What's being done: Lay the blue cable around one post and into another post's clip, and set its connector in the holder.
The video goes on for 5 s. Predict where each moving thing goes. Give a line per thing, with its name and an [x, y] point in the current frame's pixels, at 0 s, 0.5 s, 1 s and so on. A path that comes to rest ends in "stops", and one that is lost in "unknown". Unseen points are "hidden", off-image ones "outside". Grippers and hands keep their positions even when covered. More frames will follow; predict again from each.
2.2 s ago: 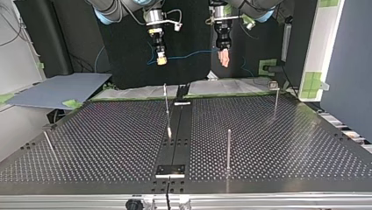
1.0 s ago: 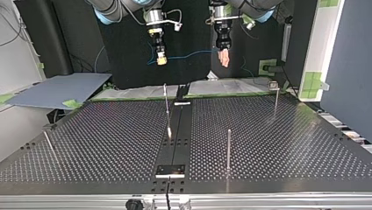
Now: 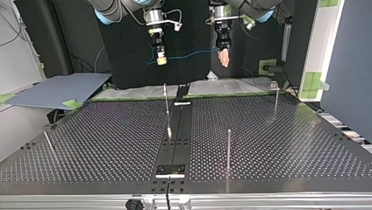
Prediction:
blue cable: [201, 52] [201, 52] [201, 52] [201, 50] [201, 49] [201, 49] [203, 49] [205, 49] [206, 63] [206, 78] [208, 90]
robot's left gripper: [224, 57] [224, 57] [224, 57] [222, 56] [223, 55] [223, 55] [223, 55] [233, 53] [231, 69] [236, 83] [244, 96]
robot's right gripper: [162, 61] [162, 61] [162, 61] [163, 59] [164, 57] [164, 57] [164, 57] [167, 59] [169, 72] [166, 86] [165, 99]

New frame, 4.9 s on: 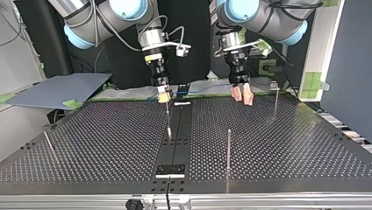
blue cable: [208, 88] [209, 102] [209, 116] [211, 131] [211, 143] [211, 148] [211, 145] [206, 143] [202, 142] [199, 138] [196, 133]
robot's left gripper: [242, 94] [256, 109] [254, 124] [268, 144] [264, 155] [257, 158] [259, 165] [252, 150] stops
robot's right gripper: [165, 97] [163, 108] [157, 122] [146, 136] [135, 158] [140, 158] [143, 147] [134, 140] [119, 134] [106, 122] [123, 103]

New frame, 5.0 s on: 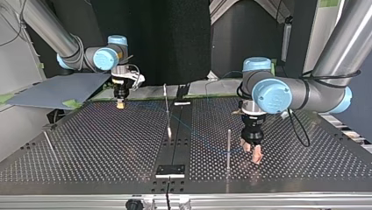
blue cable: [196, 133] [195, 128] [195, 123] [195, 119] [195, 119] [195, 119] [195, 118] [197, 115] [198, 111] stops
robot's right gripper: [123, 103] [127, 83] [129, 64] [127, 61] [125, 63] [125, 62] [128, 52] [134, 39] [134, 46] [132, 53] [132, 61]

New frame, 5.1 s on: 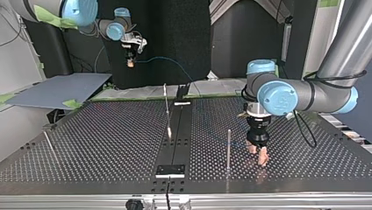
robot's left gripper: [257, 150] [257, 150] [257, 150] [257, 150] [257, 149] [253, 150] [256, 145] [254, 142] [248, 141] [250, 140] [255, 130]
robot's right gripper: [132, 63] [129, 72] [122, 80] [115, 85] [120, 80] stops

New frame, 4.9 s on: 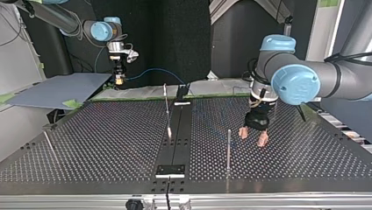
robot's left gripper: [253, 133] [266, 126] [277, 126] [269, 132] [255, 136] [248, 131] [252, 132] stops

